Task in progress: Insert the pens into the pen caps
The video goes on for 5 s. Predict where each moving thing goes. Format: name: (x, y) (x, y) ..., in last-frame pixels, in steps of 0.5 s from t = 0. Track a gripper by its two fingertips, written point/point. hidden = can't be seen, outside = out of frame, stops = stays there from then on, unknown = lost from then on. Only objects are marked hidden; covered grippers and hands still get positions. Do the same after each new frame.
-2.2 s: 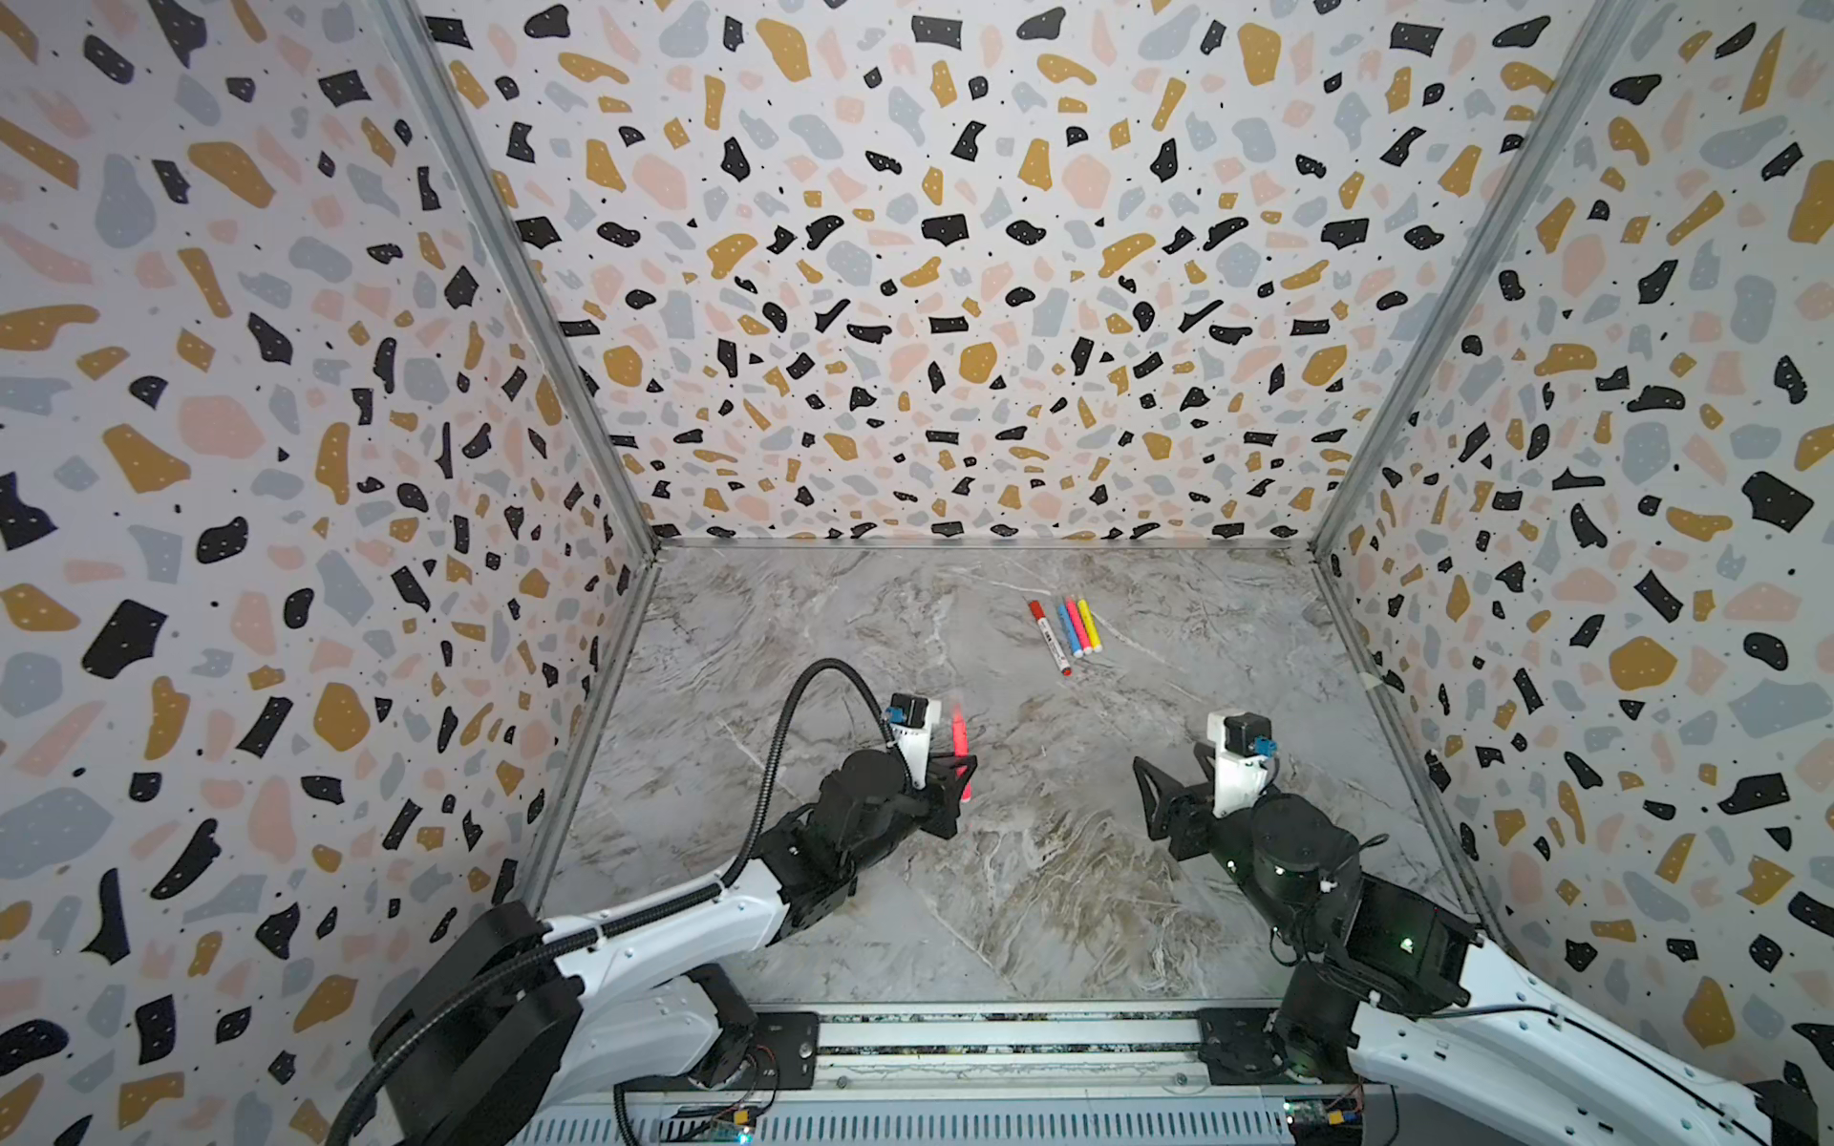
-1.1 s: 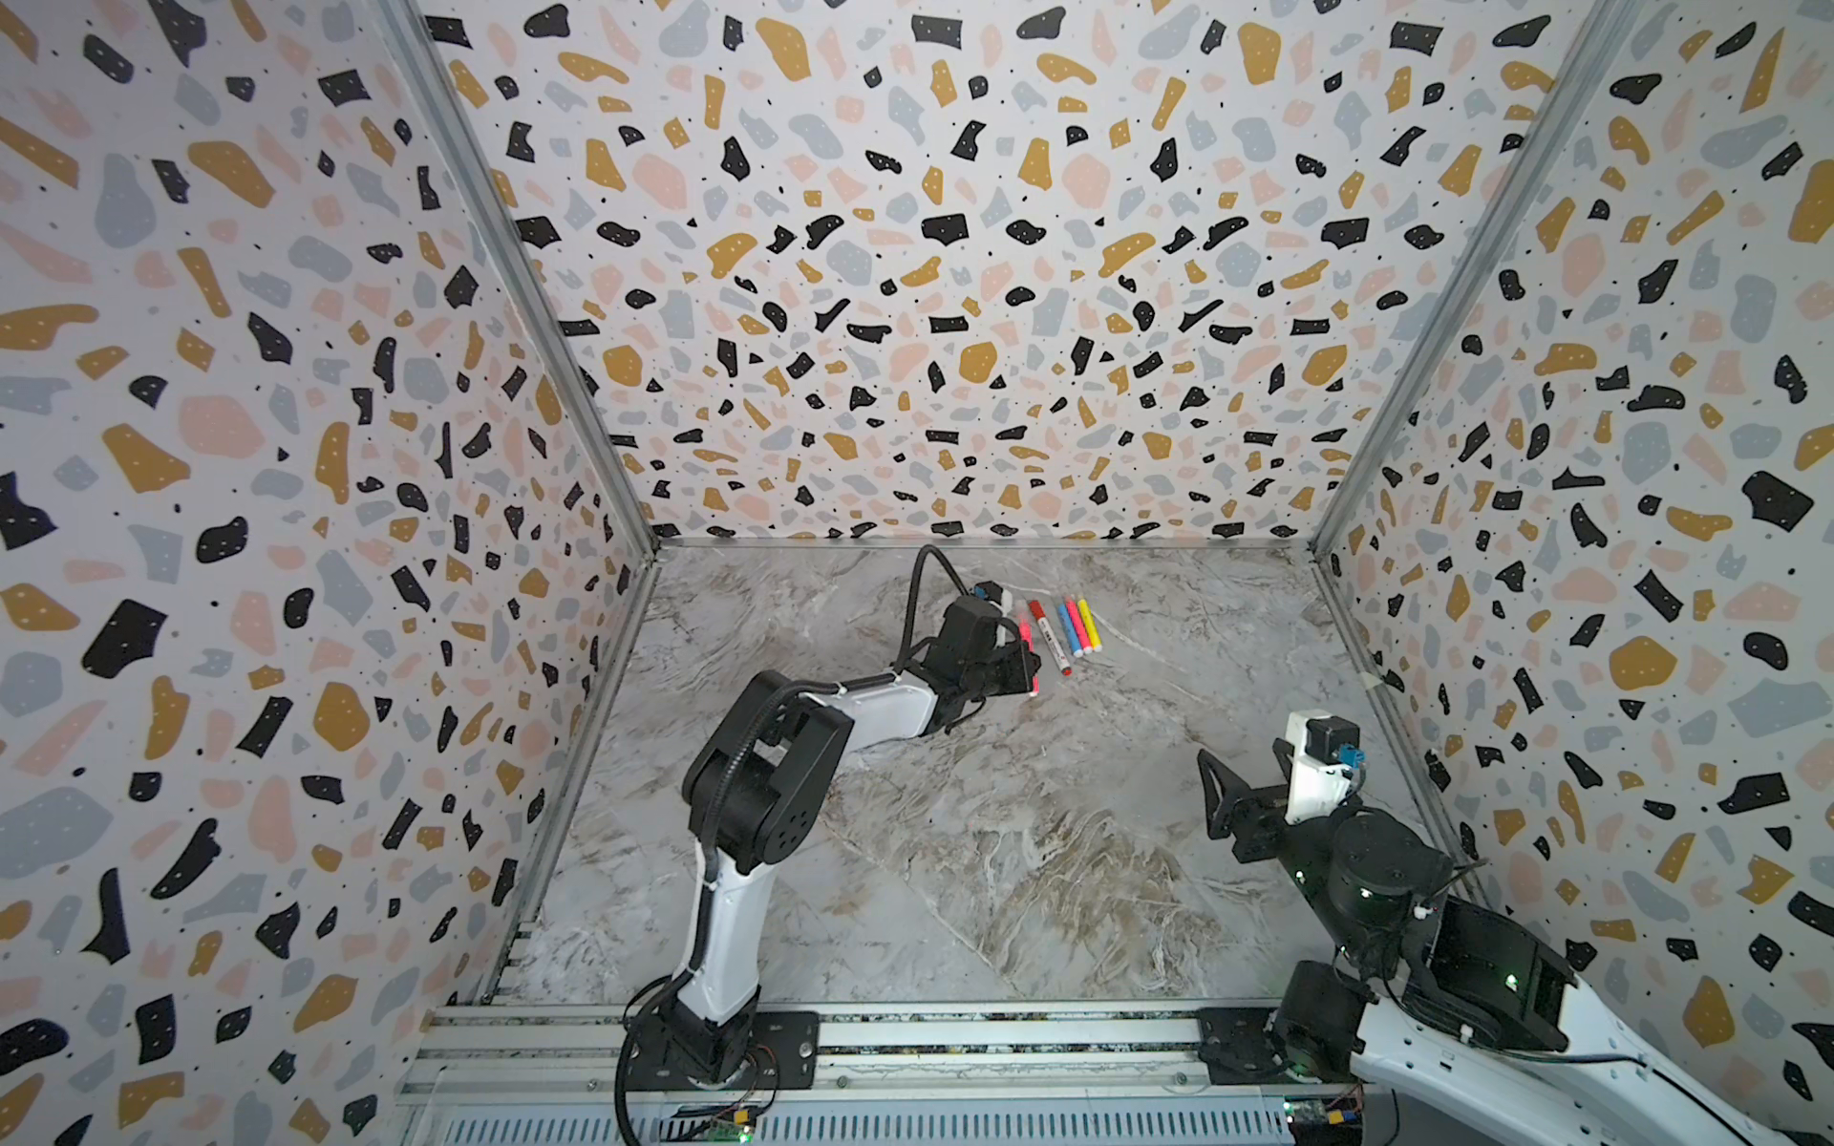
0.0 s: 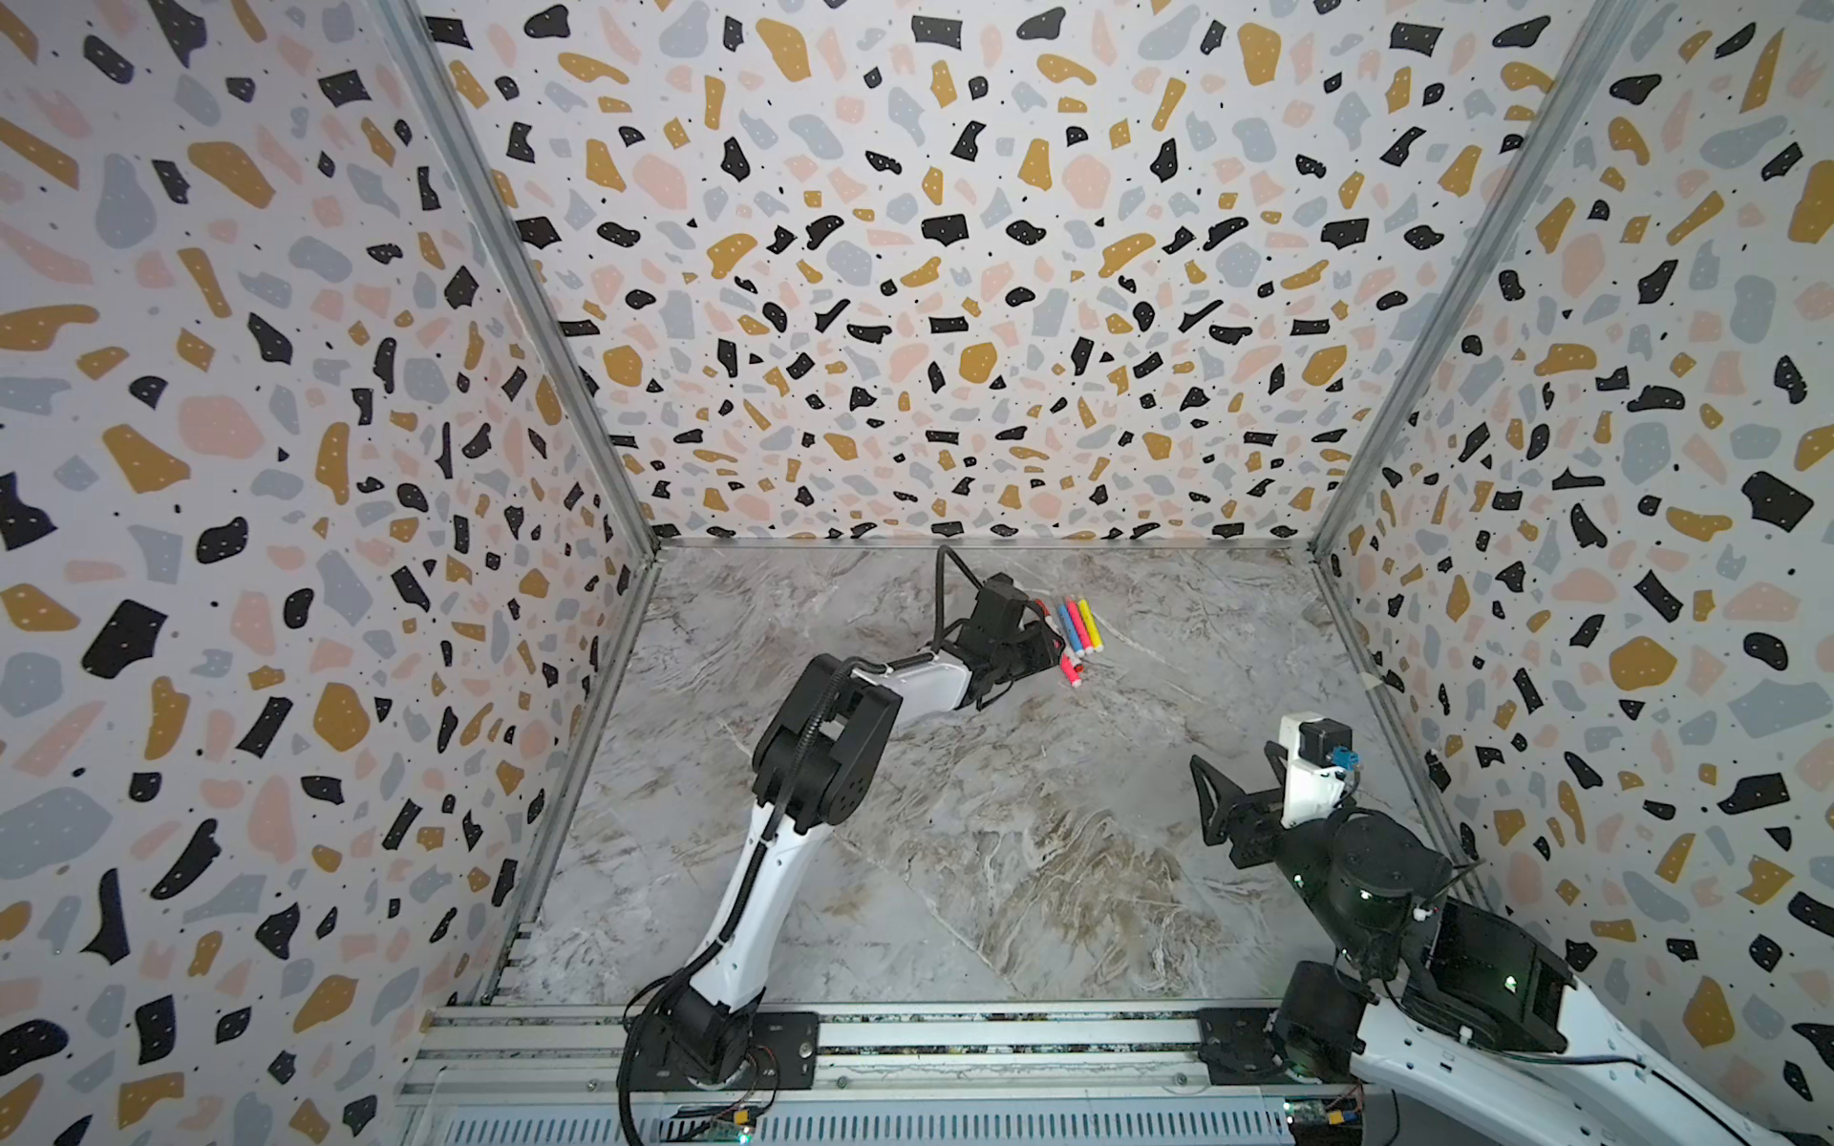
left gripper: (1049, 636)/(1063, 650) (1055, 633)/(1066, 647) (1055, 630)/(1067, 645) (1057, 618)/(1072, 635) (1039, 605)/(1056, 618) (962, 615)/(992, 616) (839, 683)/(893, 668) (716, 751)/(794, 719) (685, 779)/(774, 748) (693, 779)/(762, 753) (667, 764)/(740, 737)
right gripper: (1192, 756)/(1269, 742) (1189, 756)/(1267, 742) (1189, 756)/(1267, 742) (1188, 756)/(1266, 742) (1190, 754)/(1268, 742) (1193, 750)/(1276, 743) (1187, 749)/(1277, 745) (1181, 748)/(1278, 748) (1215, 774)/(1301, 785) (1252, 736)/(1333, 762) (1255, 711)/(1336, 746)

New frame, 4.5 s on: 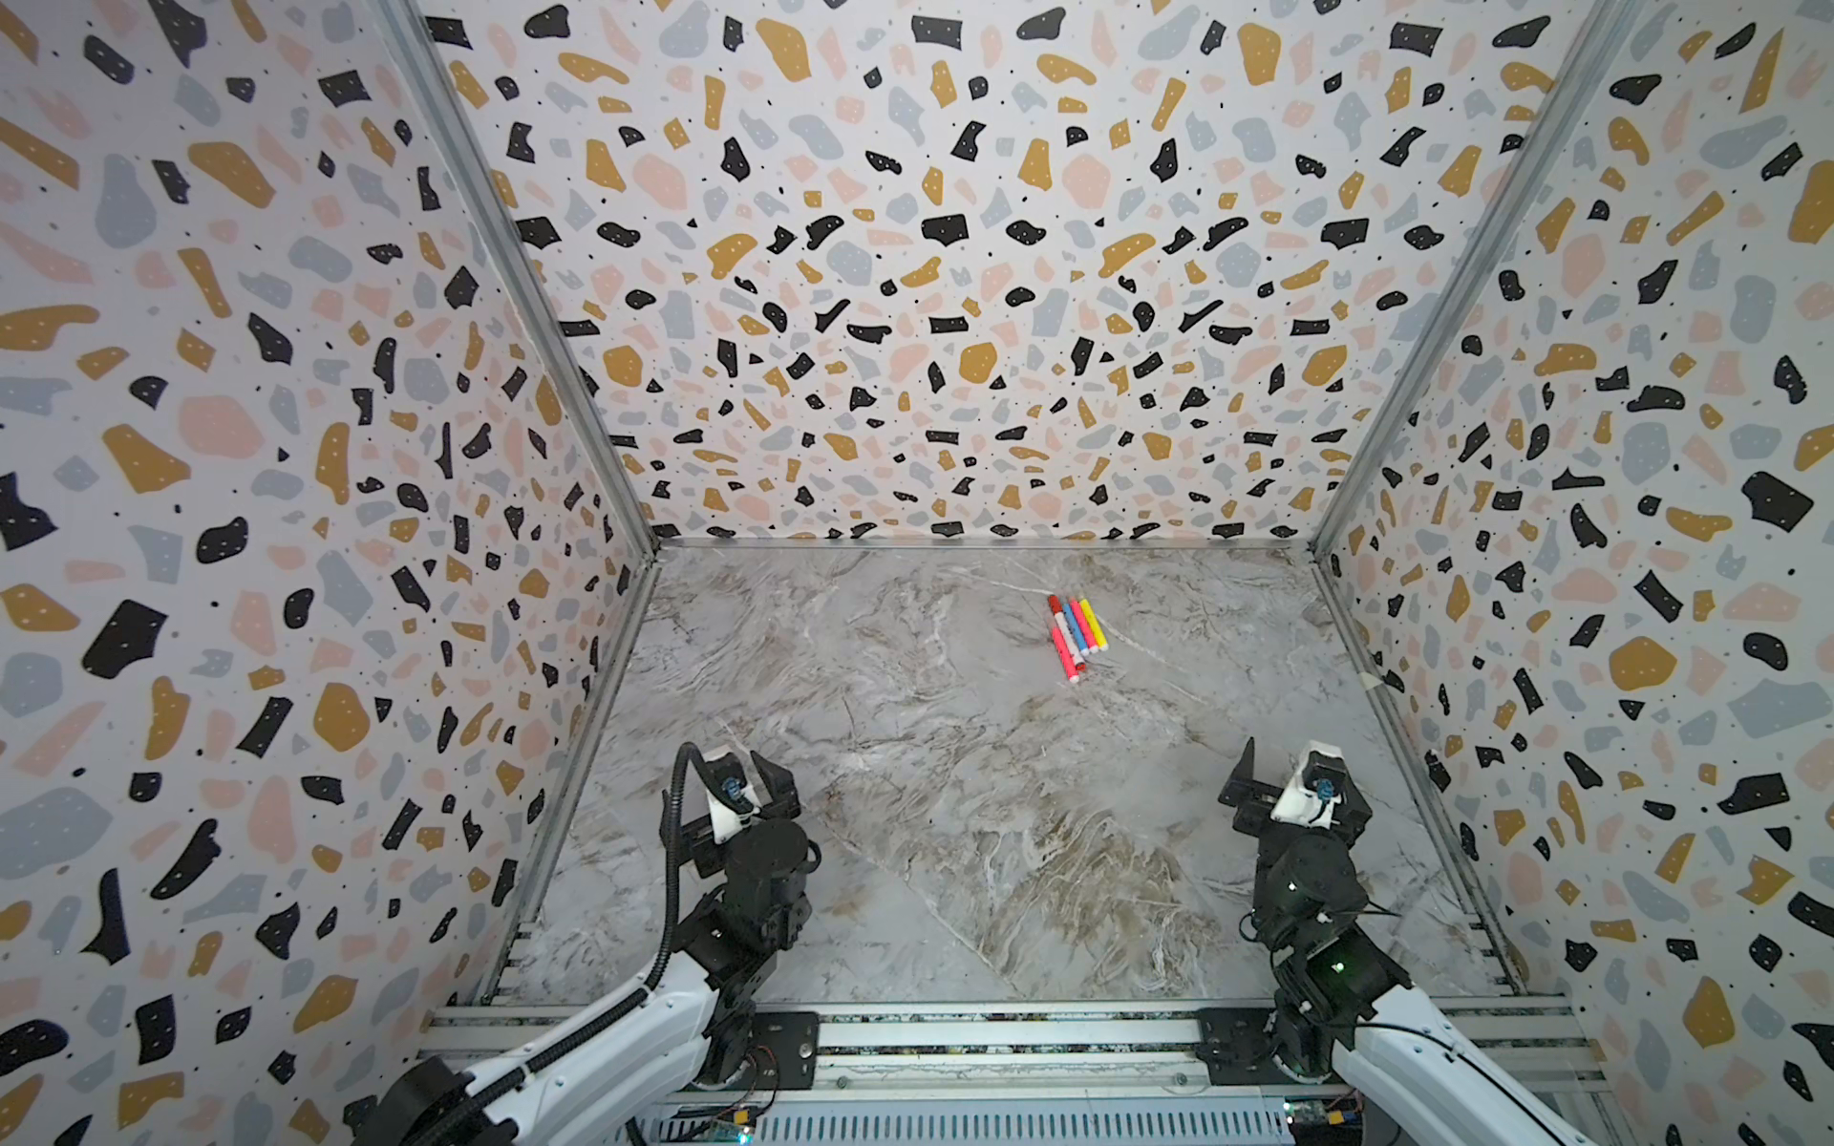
left gripper: (693, 779)/(762, 753) (667, 764)/(740, 737) (644, 750)/(722, 722) (671, 746)/(755, 715) (683, 738)/(769, 713) (673, 729)/(757, 707) stops
right gripper: (1252, 736)/(1333, 762) (1255, 711)/(1336, 746) (1255, 689)/(1336, 730) (1217, 707)/(1300, 721) (1216, 688)/(1297, 698) stops

